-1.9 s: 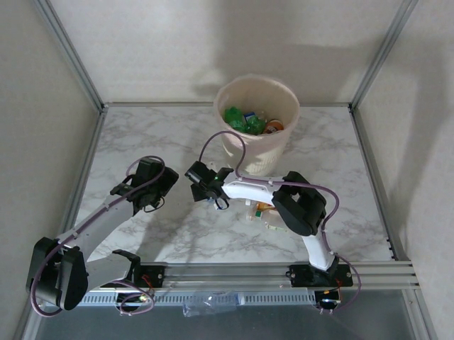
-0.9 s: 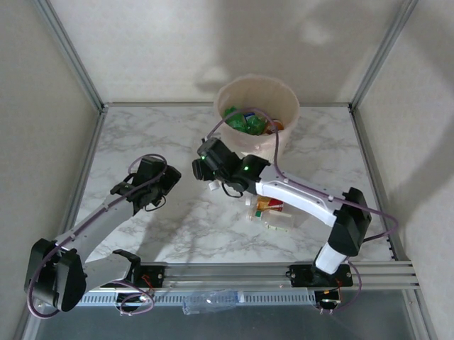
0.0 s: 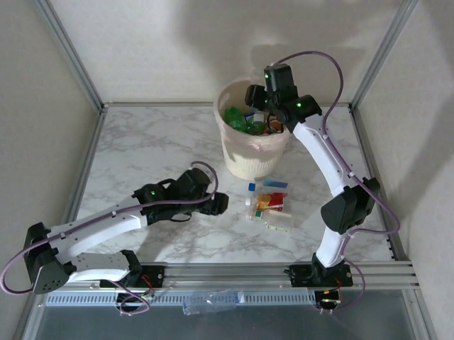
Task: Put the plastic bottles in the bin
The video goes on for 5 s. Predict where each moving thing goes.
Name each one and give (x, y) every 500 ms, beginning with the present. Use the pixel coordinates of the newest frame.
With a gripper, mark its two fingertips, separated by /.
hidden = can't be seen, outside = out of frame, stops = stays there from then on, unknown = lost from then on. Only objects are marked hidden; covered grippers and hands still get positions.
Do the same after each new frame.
clear bottle with blue label and white cap: (259, 98) (258, 123) stops
clear unlabelled bottle: (212, 302) (213, 308) (213, 307) (212, 306) (213, 303) (216, 264) (220, 222) (226, 192) (230, 186) (231, 189) (232, 190)
robot's left gripper: (204, 195)/(224, 200) (222, 237)/(240, 258) (209, 227)/(230, 246) (185, 187)/(208, 185) (176, 181)/(197, 173) (173, 182)/(193, 172) (166, 187)/(184, 174) (163, 190)/(179, 176) stops
robot's right gripper: (252, 95)/(266, 98) (256, 93)/(282, 100) (258, 126)/(284, 131) (228, 251)/(249, 234) (221, 307)/(233, 279) (219, 268)/(237, 247) (205, 234)/(226, 216) (210, 209)/(230, 194) (214, 191)/(237, 179) (222, 191)/(244, 181) (226, 200)/(241, 193)

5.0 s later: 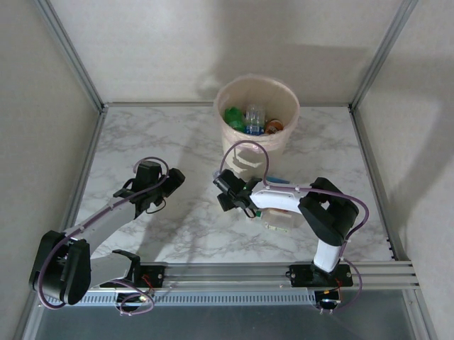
clear unlabelled bottle: (232, 190) (215, 182) (224, 91) (232, 107) (236, 113) stops
clear bottle with green cap: (275, 220) (275, 220) (275, 220) (275, 220) (275, 220) (274, 220) (273, 220) (271, 221) (265, 221) (259, 214) (238, 186)
robot's left gripper: (165, 192)/(180, 177) (165, 191)/(179, 177) (165, 186)/(180, 173) (171, 178)/(186, 166) stops
robot's right gripper: (226, 200)/(241, 193) (212, 194)/(223, 188) (218, 109)/(232, 108) (233, 99)/(252, 98) (244, 105)/(269, 106) (274, 162)/(302, 168) (276, 200)/(299, 209) (259, 215)/(283, 221) (256, 228)/(277, 231) (255, 227)/(270, 228) (227, 187)/(242, 187)

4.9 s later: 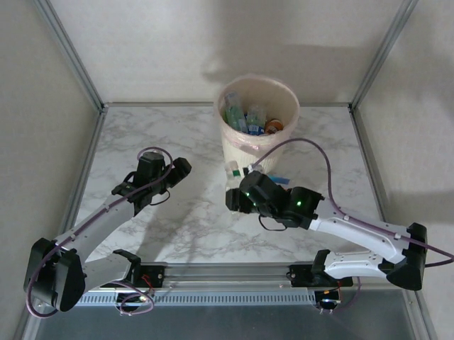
clear bottle with green cap: (236, 191) (245, 167) (254, 143) (263, 119) stops
bottle with red and gold label: hidden hidden hidden (281, 199) (280, 200) (279, 200) (277, 201) (269, 206) (264, 208) (264, 208) (245, 215)
robot's left gripper: (171, 178)/(187, 165) (191, 184)/(209, 176) (192, 183)/(211, 175) (191, 183)/(210, 175) (184, 176)/(202, 165) (183, 178)/(200, 167) stops
robot's right gripper: (230, 197)/(244, 197) (261, 109)/(276, 114) (267, 95)/(287, 100) (287, 108)/(314, 116) (284, 185)/(306, 195) (279, 184)/(302, 194) (275, 194)/(297, 201) (258, 210)/(280, 214) (262, 202)/(286, 206) (257, 194)/(280, 198) (240, 215)/(263, 216)

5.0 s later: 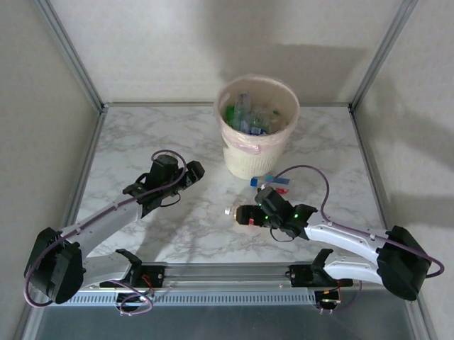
bottle with red and gold label: (245, 215) (247, 211) (246, 214) (247, 215) (236, 194) (260, 101) (275, 98) (280, 108) (282, 112) stops
clear bottle with blue cap: (272, 184) (272, 184) (272, 184) (272, 184) (272, 184) (272, 184) (272, 184) (272, 184) (270, 185) (264, 189) (259, 192)
robot's left gripper: (183, 179)/(200, 168) (181, 179)/(198, 168) (177, 178)/(193, 166) (177, 179)/(193, 167) (176, 179)/(192, 167) (176, 179)/(192, 167) (176, 179)/(192, 166) (175, 179)/(191, 166) (175, 178)/(191, 166) (176, 183)/(191, 170) (177, 183)/(192, 170)
robot's right gripper: (240, 215)/(263, 216) (235, 209)/(260, 203) (234, 214)/(257, 205) (241, 218)/(256, 213) (230, 204)/(244, 199) (253, 89)/(270, 93) (265, 97)/(287, 101) (292, 121)/(318, 130) (307, 173)/(317, 181) (292, 170)/(300, 176) (283, 179)/(291, 184)

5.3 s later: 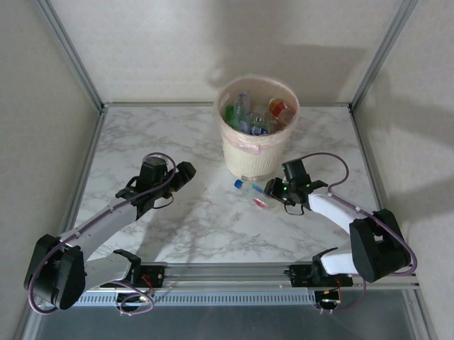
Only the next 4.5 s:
clear bottle with blue cap: (255, 194) (252, 197) (253, 197) (253, 162) (253, 119) (254, 100) (257, 116) stops
robot's left gripper: (177, 182)/(192, 169) (177, 182)/(192, 169) (175, 181)/(190, 167) (175, 181)/(189, 167) (171, 180)/(186, 166) (169, 180)/(184, 166) (169, 180)/(184, 166) (165, 174)/(181, 159) (117, 164)/(139, 149) (105, 176)/(126, 161)
robot's right gripper: (268, 190)/(276, 194) (247, 198)/(268, 204) (245, 202)/(262, 203) (239, 208)/(250, 207) (207, 178)/(220, 175) (255, 95)/(270, 96) (249, 113)/(275, 113) (278, 115)/(309, 122) (313, 171)/(339, 183) (328, 178)/(350, 193)

